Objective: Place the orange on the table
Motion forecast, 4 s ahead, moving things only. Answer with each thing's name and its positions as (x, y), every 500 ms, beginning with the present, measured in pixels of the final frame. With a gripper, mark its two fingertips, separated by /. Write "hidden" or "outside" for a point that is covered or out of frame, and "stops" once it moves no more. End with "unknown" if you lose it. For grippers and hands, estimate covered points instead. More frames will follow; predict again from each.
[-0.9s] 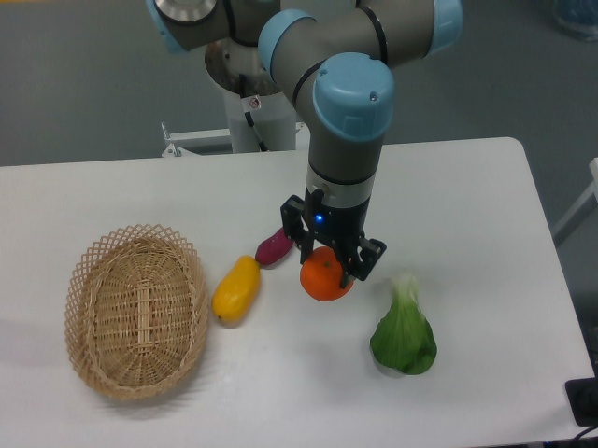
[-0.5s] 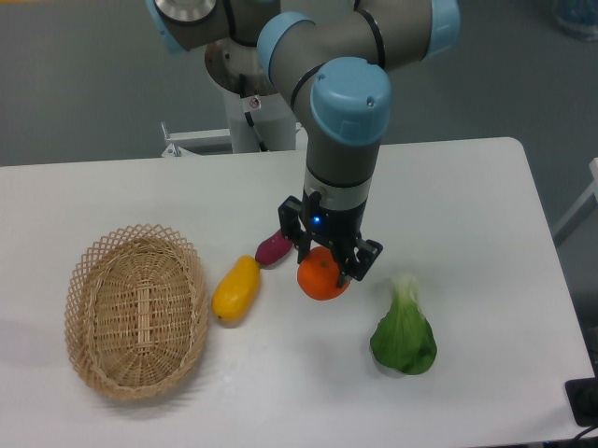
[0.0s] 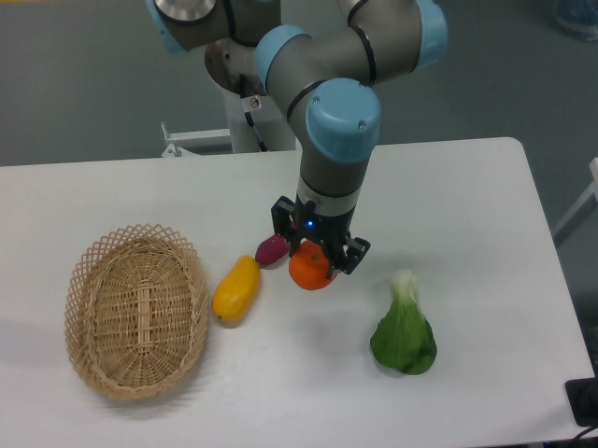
orange: (313, 265) (322, 246) (326, 265) (331, 280) (332, 282) (336, 283) stops
gripper: (325, 272)/(297, 255) (336, 247)/(308, 235) (340, 266)/(312, 256) (346, 282)/(318, 273) (346, 283)/(318, 274) (355, 285)/(312, 271) (375, 280)/(325, 267) (457, 235)/(402, 225) (516, 160)/(459, 145)

